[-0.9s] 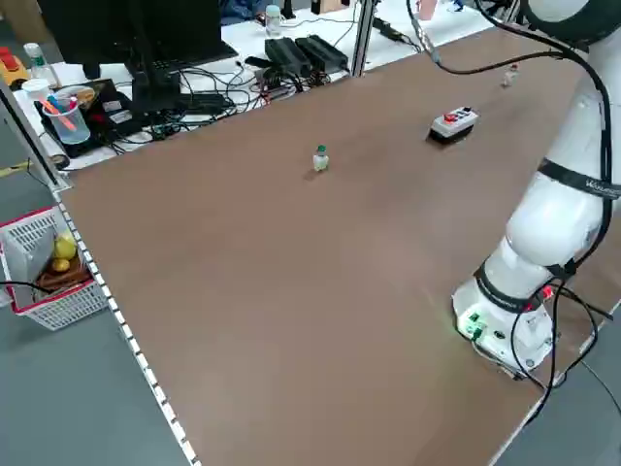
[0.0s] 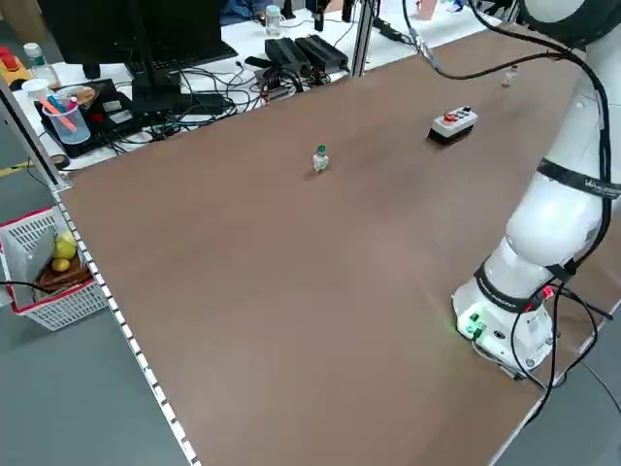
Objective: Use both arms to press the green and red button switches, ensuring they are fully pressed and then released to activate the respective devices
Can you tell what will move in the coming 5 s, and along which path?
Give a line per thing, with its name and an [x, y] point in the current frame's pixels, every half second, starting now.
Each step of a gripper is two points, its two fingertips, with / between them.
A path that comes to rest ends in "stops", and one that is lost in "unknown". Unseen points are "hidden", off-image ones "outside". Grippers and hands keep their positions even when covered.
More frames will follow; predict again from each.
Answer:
black robot gripper: [319, 30]/[346, 21] [322, 62]/[340, 56] [325, 94]/[334, 91] [326, 119]/[329, 118] [322, 134]/[325, 133] [321, 145]/[323, 144] [321, 149]/[324, 148] stops

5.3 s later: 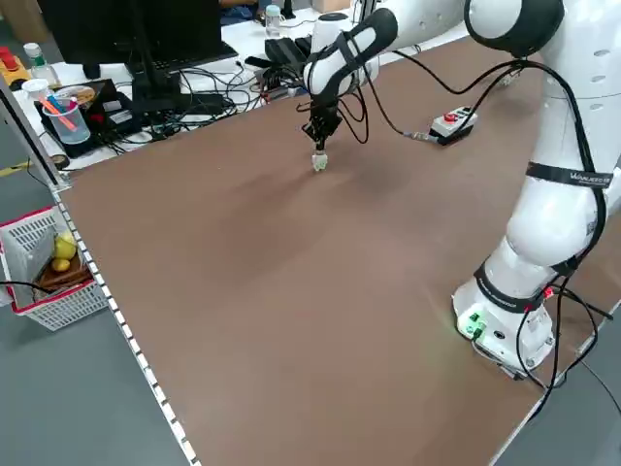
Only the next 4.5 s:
black robot gripper: [318, 149]/[322, 149] [320, 149]/[323, 149] [322, 149]/[325, 149] [317, 128]/[327, 125] [310, 92]/[329, 87] [302, 56]/[332, 49] [302, 43]/[333, 35] [303, 31]/[334, 22] [304, 20]/[335, 11] [305, 19]/[336, 11]

